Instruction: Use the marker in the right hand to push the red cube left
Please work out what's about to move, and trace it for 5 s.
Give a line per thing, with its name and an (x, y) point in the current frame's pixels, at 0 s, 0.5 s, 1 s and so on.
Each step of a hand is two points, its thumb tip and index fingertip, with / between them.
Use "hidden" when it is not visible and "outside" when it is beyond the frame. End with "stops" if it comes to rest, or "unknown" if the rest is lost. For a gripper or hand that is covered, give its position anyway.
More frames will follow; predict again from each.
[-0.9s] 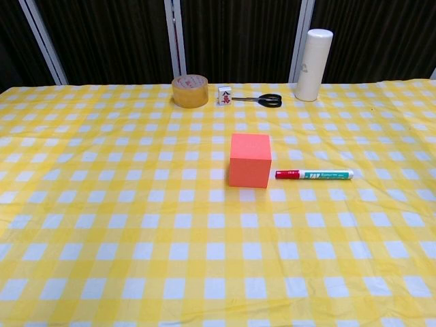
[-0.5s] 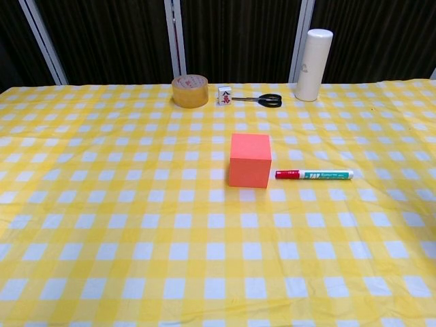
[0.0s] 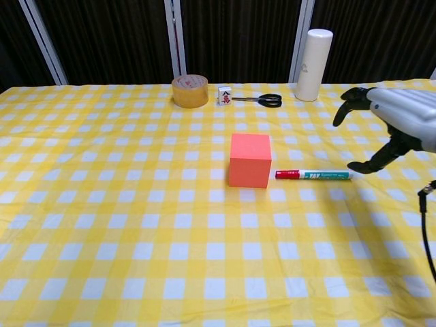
red cube: (250, 160) (250, 160) (250, 160) (250, 160) (250, 160) (250, 160) (250, 160) (246, 160) (228, 162) (225, 162) (216, 161)
marker with red cap: (314, 175) (314, 175) (314, 175) (314, 175) (313, 173) (322, 146) (337, 141) (314, 154) (289, 156) (295, 157) (281, 158)
five-fingered robot hand: (349, 166)/(335, 125) (323, 173)/(313, 140) (307, 178)/(301, 153) (305, 180)/(303, 163) (303, 176)/(304, 167) (313, 149)/(314, 139) (327, 144)/(328, 134) (305, 158)/(305, 148) (280, 160)/(281, 151) (286, 162)/(287, 151) (272, 163)/(273, 152)

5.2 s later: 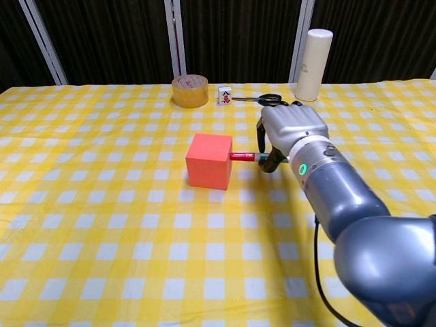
red cube: (210, 161) (178, 161) (179, 162) (176, 162) (159, 161) (142, 160) (142, 161) (146, 161) (151, 162) stops
marker with red cap: (270, 158) (236, 161) (253, 159) (242, 163) (210, 166) (181, 168) (179, 169) (201, 164) (260, 148) (327, 141) (351, 148)
five-fingered robot hand: (260, 163)/(262, 152) (228, 166)/(229, 155) (243, 164)/(245, 153) (232, 168)/(234, 157) (200, 171)/(203, 160) (172, 172)/(175, 162) (170, 173)/(173, 163) (192, 168)/(195, 157) (251, 152)/(253, 141) (317, 145)/(319, 134) (352, 144)/(349, 127)

